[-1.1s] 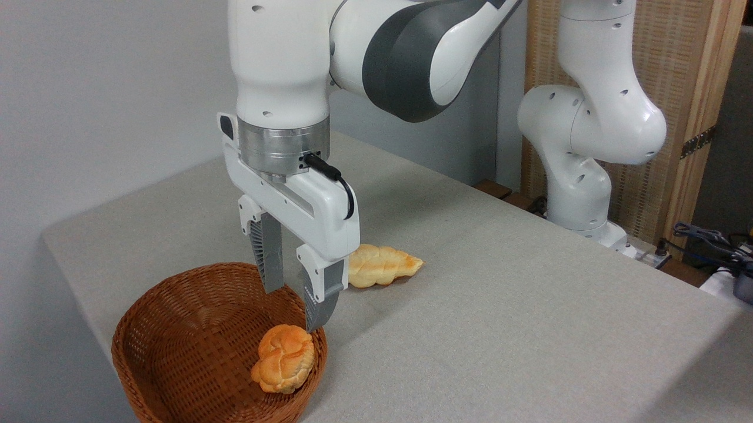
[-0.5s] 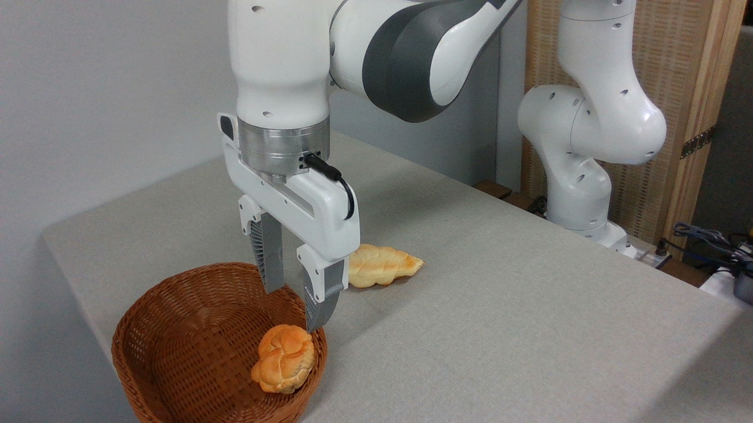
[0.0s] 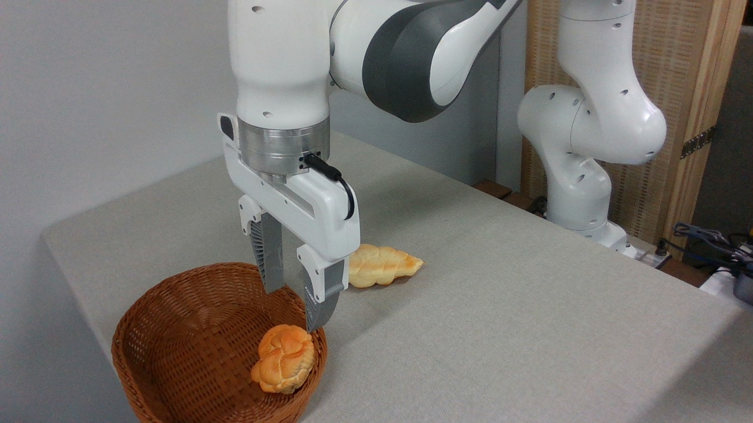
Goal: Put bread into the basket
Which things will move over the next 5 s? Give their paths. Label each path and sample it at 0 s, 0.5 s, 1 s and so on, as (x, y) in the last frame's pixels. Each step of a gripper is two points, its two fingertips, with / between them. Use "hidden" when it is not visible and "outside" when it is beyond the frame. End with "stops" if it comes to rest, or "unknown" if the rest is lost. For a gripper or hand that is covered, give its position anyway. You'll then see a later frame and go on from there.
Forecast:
long pale bread loaf: (366, 266) (366, 266) (366, 266) (366, 266) (366, 266) (366, 266) (362, 264) (327, 253) (256, 256) (205, 287) (199, 301)
robot gripper: (313, 329)/(272, 290) (338, 300)/(305, 263) (364, 272)/(342, 237) (380, 262)/(382, 226) (369, 288)/(374, 250) (370, 286)/(374, 251) (365, 276)/(368, 253) (333, 260)/(337, 240) (270, 263)/(269, 243) (225, 297)/(216, 275) (221, 312)/(209, 288)

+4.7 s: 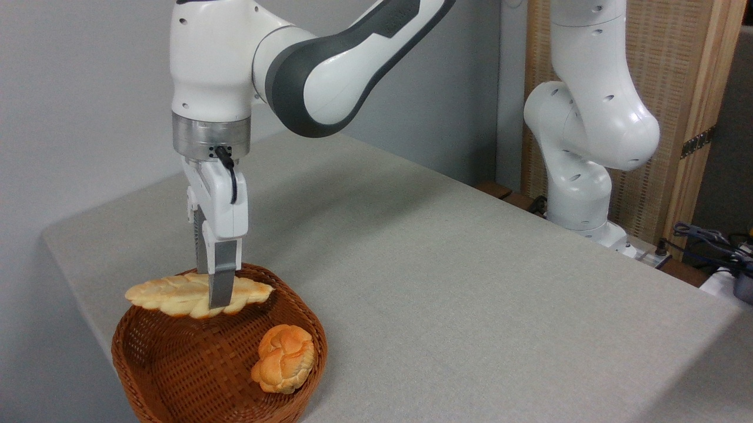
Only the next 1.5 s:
long pale bread loaf: (198, 295) (200, 304) (208, 341) (208, 341)
robot gripper: (219, 307)/(208, 283) (222, 316)/(209, 291) (222, 318)/(206, 283) (266, 300)/(235, 266)

